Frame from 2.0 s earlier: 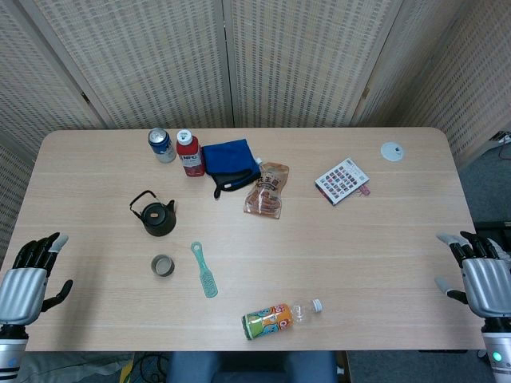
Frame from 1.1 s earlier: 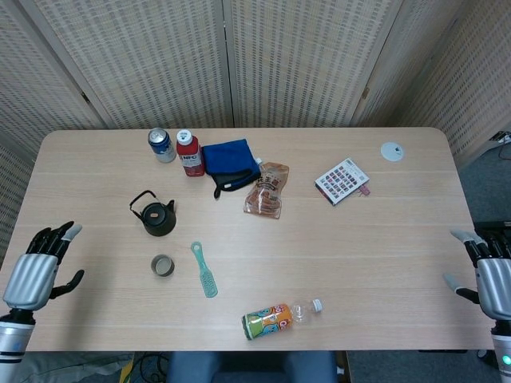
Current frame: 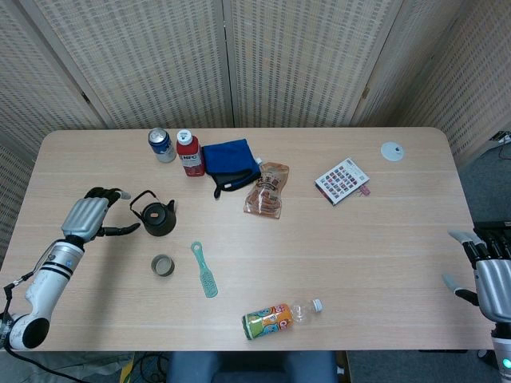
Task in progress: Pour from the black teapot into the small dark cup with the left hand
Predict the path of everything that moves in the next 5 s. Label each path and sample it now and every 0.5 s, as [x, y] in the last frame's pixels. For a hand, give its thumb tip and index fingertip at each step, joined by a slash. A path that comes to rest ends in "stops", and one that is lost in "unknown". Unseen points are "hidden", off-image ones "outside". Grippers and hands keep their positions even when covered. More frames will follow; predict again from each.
black teapot: [157, 217] [157, 217] [157, 217] [157, 217] [164, 222] [166, 225] [168, 226] [168, 227] [168, 227] [168, 227] [165, 222]
left hand: [139, 225]/[129, 196] [144, 201]/[131, 188] [142, 197]/[125, 190] [146, 210]/[137, 196] [155, 208]/[149, 199] [164, 215]/[157, 203] [166, 233]/[163, 218] [182, 243]/[176, 215] [182, 247]/[181, 204] [177, 246]/[177, 200] [162, 240]/[164, 195]
right hand: [444, 275]/[450, 232] [445, 276]/[450, 233] [445, 274]/[450, 231] [448, 276]/[453, 232] [450, 277]/[456, 234] [446, 276]/[453, 233] [445, 276]/[451, 233] [448, 275]/[455, 232] [451, 273]/[459, 230] stops

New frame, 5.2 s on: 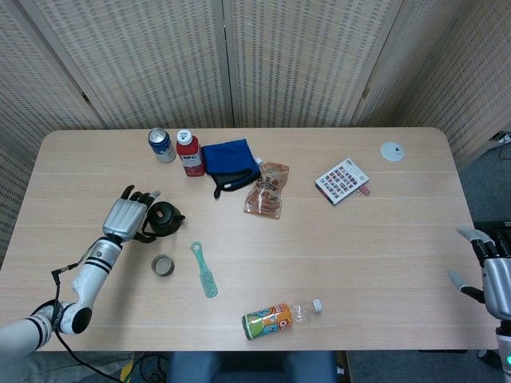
left hand: [155, 238]/[159, 192] [150, 234]/[158, 191] [149, 240]/[159, 202] [153, 248]/[160, 214] [157, 252]/[161, 220] [159, 253]/[163, 221] [161, 255]/[163, 223] [169, 252]/[162, 225] [178, 250]/[159, 231] [179, 251]/[157, 239] [180, 251]/[157, 244]

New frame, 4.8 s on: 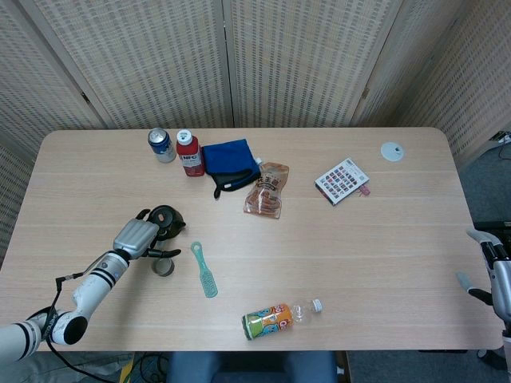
black teapot: [165, 223] [165, 226] [165, 234] [160, 233] [153, 227] [149, 223] [142, 228] [136, 238] [134, 247] [135, 251] [132, 251]
left hand: [180, 251]/[158, 243] [180, 250]/[157, 245] [185, 242]/[161, 238] [180, 233]/[155, 230] [173, 221]/[149, 224] [165, 213]/[145, 220] [158, 216]/[138, 223] [153, 227]/[133, 233] [152, 238]/[132, 243] [153, 245]/[134, 248] [151, 247]/[135, 250]

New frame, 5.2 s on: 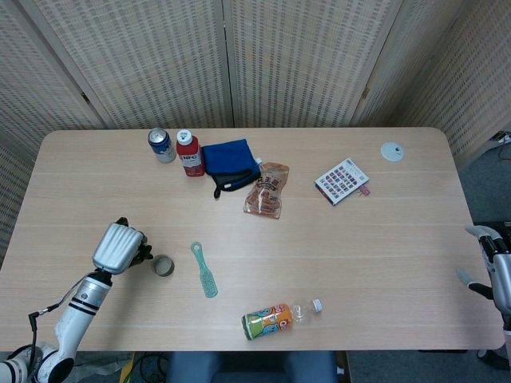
black teapot: [129, 250] [130, 251] [129, 250] [128, 248] [126, 247] [126, 247] [127, 248] [132, 249] [142, 247] [148, 240] [142, 231]
left hand: [150, 247]/[134, 251] [152, 251]/[137, 254] [153, 251]/[138, 255] [152, 251]/[137, 255] [152, 251]/[137, 256] [152, 251]/[137, 256] [153, 251]/[138, 256] [155, 249]/[139, 254] [156, 241]/[138, 248] [152, 224]/[134, 236] [148, 212]/[130, 223]

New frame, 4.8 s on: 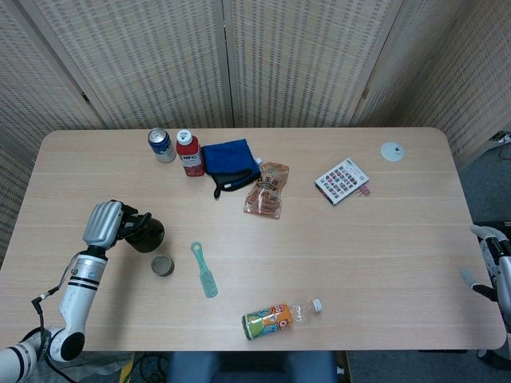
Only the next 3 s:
left hand: [149, 215]/[131, 227] [146, 208]/[128, 219] [149, 210]/[130, 219] [152, 213]/[133, 220] [151, 215]/[134, 217] [145, 219]/[134, 212] [125, 235]/[115, 208]
right hand: [461, 270]/[471, 227] [461, 268]/[471, 227] [463, 269]/[472, 227] [464, 269]/[473, 227] [463, 269]/[472, 227] [460, 270]/[467, 229] [447, 274]/[448, 235]

